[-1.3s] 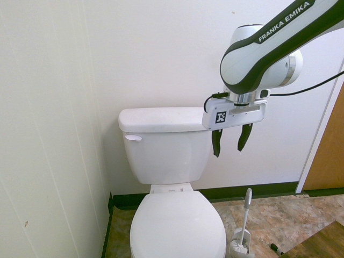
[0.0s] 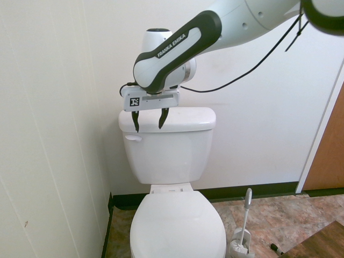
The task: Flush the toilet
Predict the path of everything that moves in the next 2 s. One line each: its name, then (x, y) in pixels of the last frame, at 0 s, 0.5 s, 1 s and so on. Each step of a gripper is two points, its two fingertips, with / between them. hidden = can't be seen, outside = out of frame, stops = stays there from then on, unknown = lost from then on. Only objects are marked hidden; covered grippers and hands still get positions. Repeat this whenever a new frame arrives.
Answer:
robot gripper: (138, 132)/(160, 129) (129, 133)/(148, 130) (125, 133)/(139, 132) (129, 135)/(136, 135) (132, 137)/(133, 137)

